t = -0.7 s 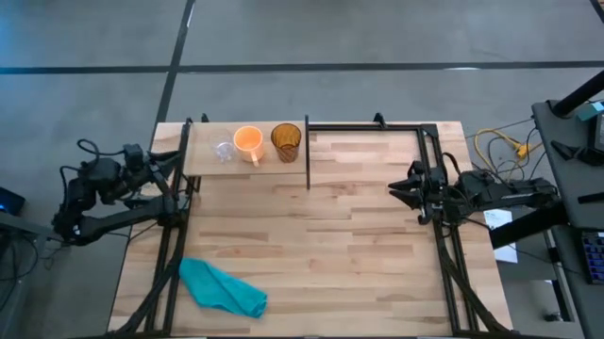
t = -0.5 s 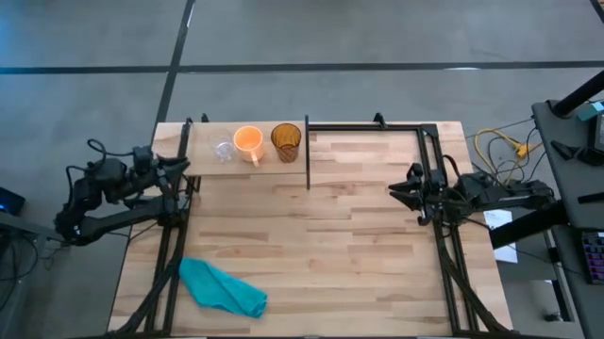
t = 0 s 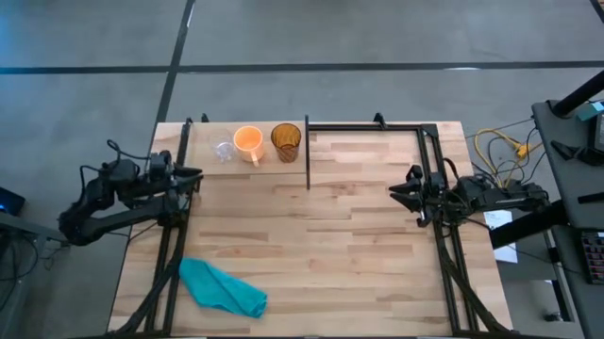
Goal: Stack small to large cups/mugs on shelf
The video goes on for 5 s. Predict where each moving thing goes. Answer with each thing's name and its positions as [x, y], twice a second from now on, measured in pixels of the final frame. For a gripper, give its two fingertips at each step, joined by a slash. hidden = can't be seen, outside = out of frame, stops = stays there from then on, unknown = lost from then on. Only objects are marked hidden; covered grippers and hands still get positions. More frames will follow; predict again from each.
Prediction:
robot's left gripper: [205, 171]/[207, 176] [215, 177]/[216, 181] [232, 182]/[232, 187] [239, 184]/[239, 189] stops

